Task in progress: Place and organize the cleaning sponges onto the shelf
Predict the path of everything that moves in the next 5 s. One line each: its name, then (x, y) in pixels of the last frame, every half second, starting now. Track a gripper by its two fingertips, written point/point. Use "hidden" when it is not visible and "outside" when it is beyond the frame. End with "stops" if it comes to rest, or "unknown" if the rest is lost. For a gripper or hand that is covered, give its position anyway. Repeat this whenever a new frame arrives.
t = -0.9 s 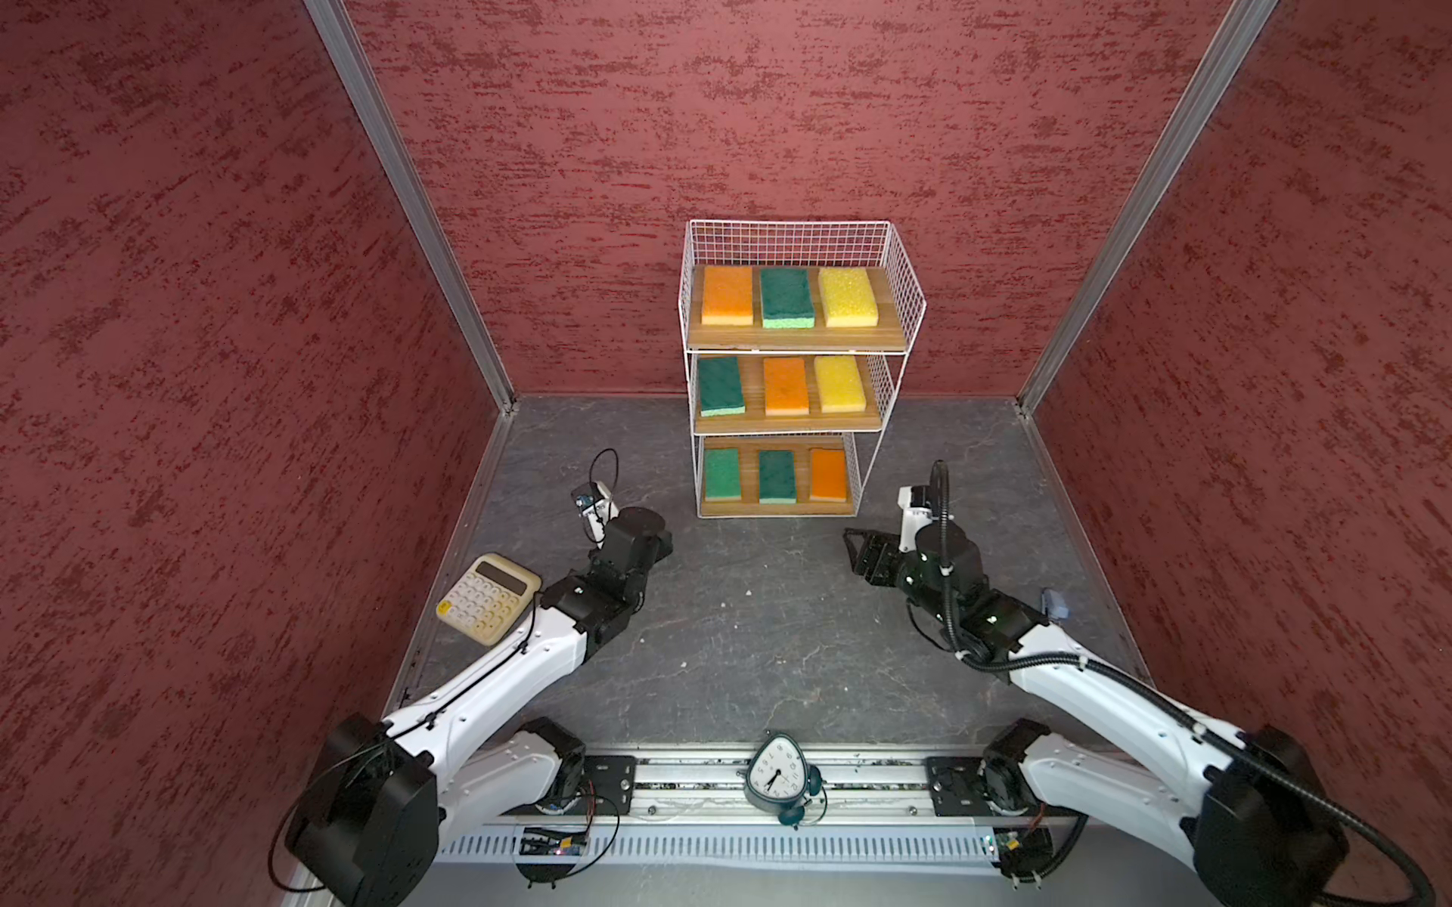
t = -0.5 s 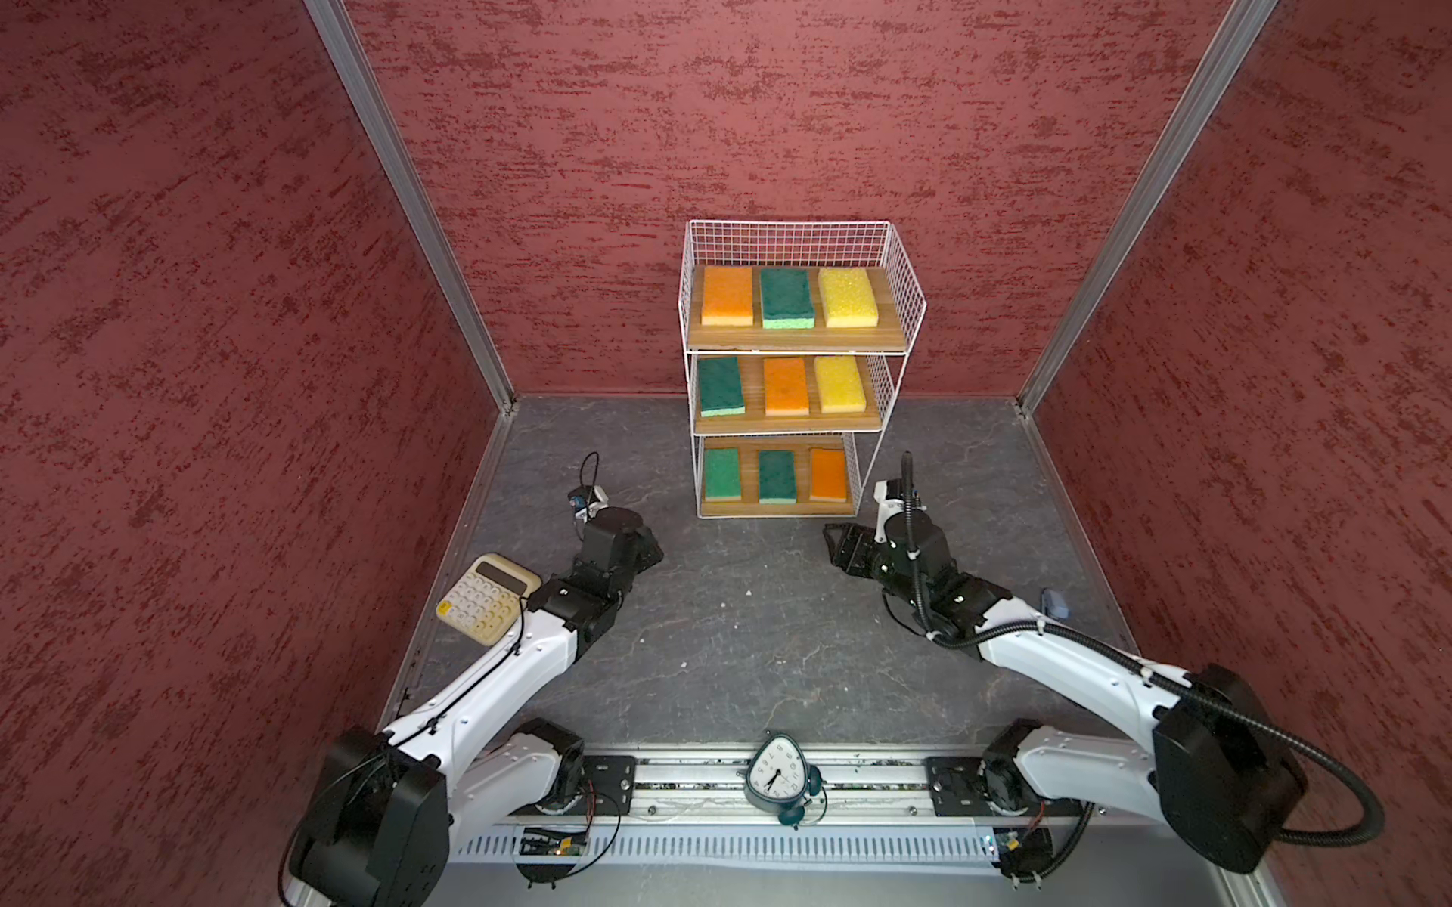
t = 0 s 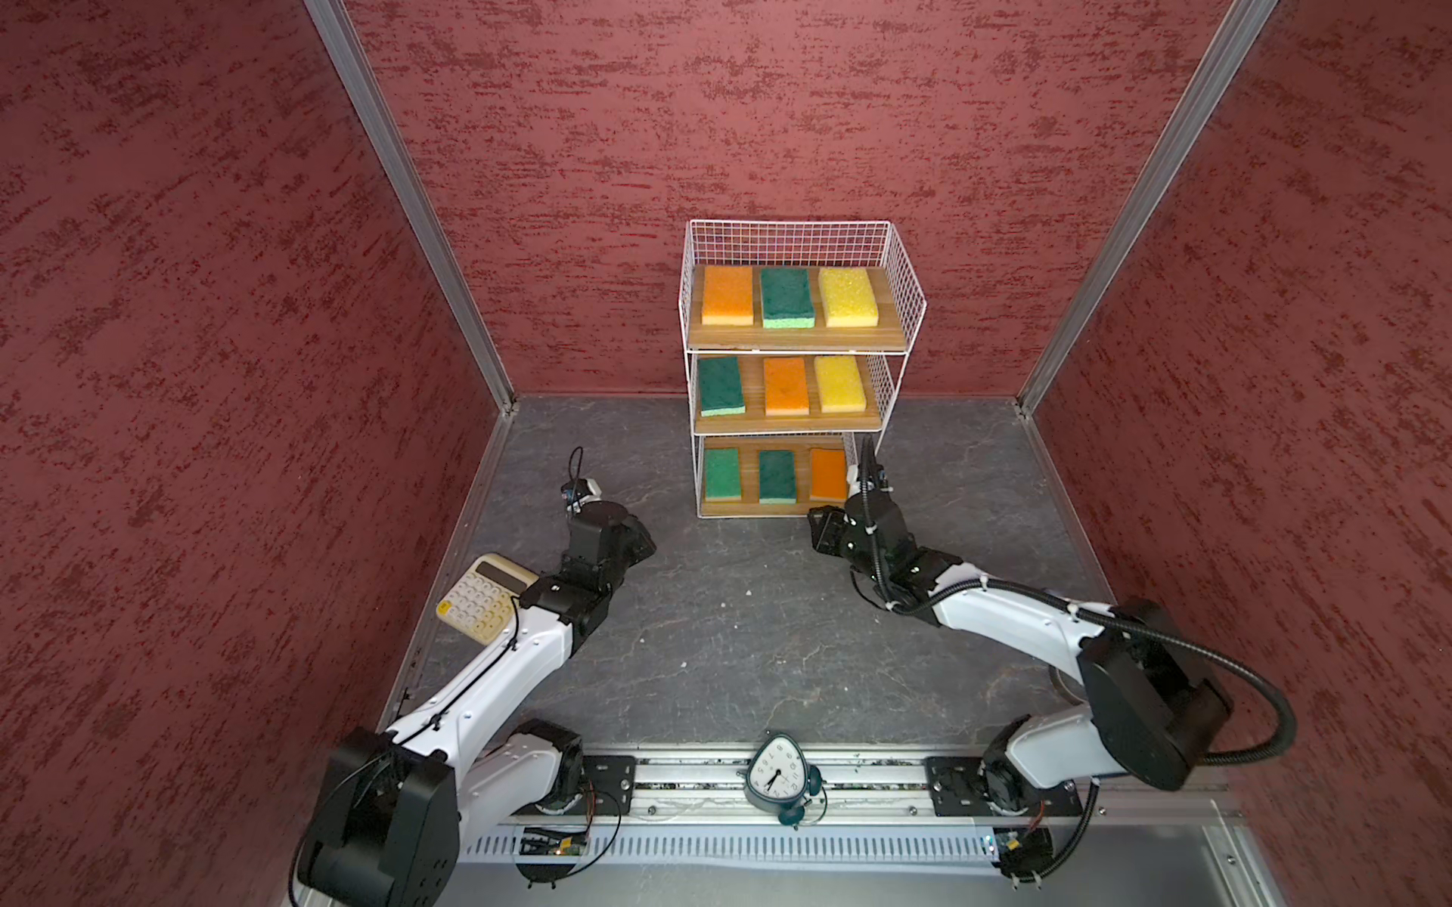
robot's right gripper: (811, 512)/(826, 516) (803, 497)/(816, 501) (809, 491)/(821, 496) (810, 488)/(822, 493) (811, 497)/(823, 502) (807, 493)/(818, 498) (809, 498)/(820, 503) (815, 498)/(825, 503) (818, 500)/(829, 505) (799, 482)/(817, 488) (823, 498)/(855, 507)

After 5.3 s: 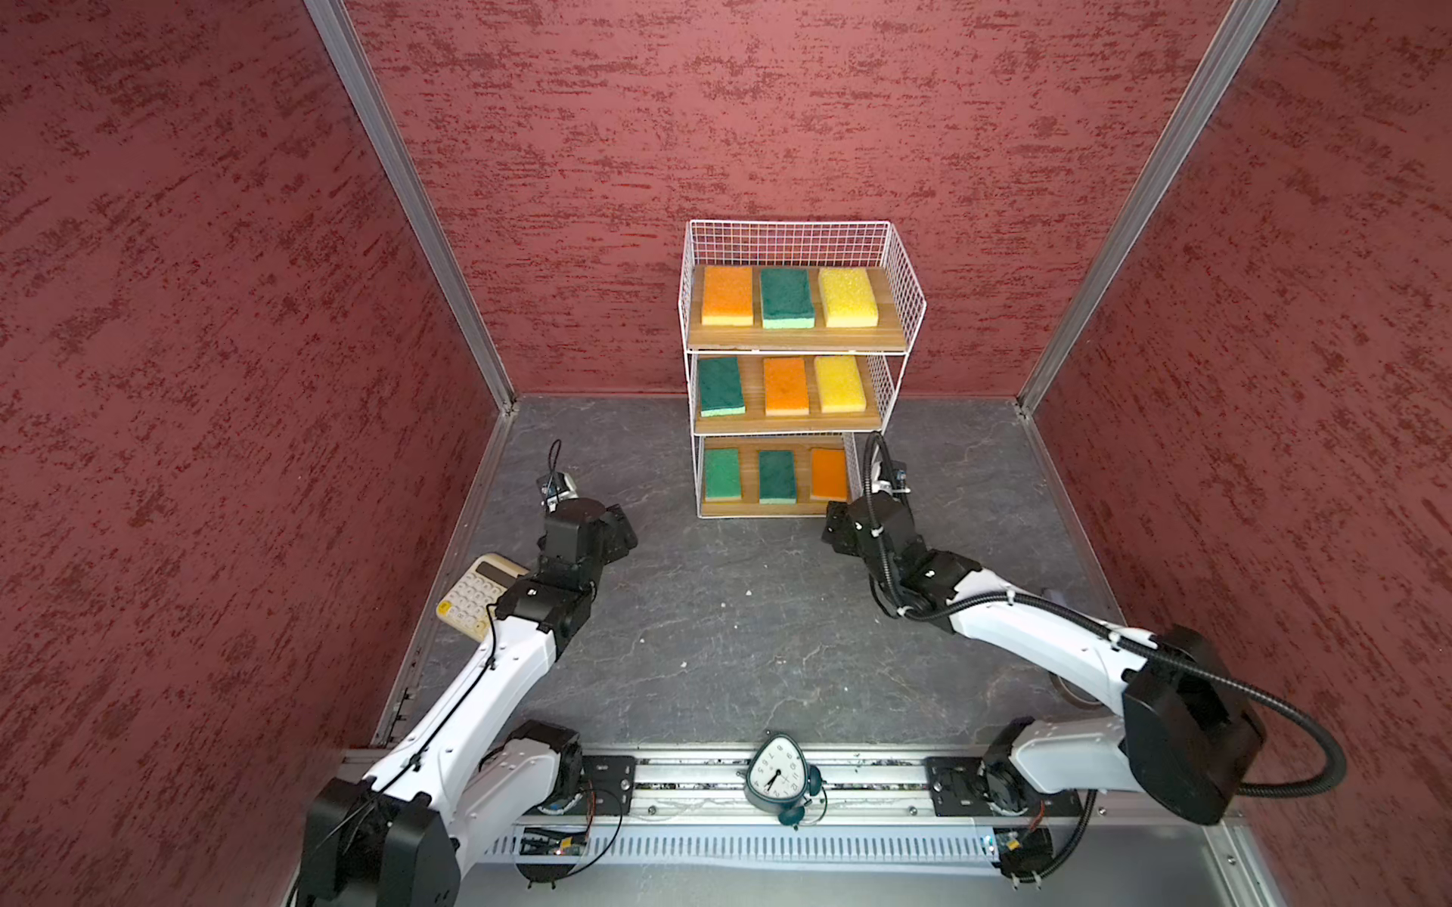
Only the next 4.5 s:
robot's left gripper: (574, 529)/(619, 510) (544, 513)/(605, 497) (516, 536)/(570, 514) (534, 509)/(585, 492) (563, 506)/(615, 500) stops
robot's right gripper: (832, 505)/(877, 514) (925, 479)/(976, 503) (1001, 496)/(1047, 531) (982, 497)/(1031, 521) (961, 498)/(1013, 513) stops

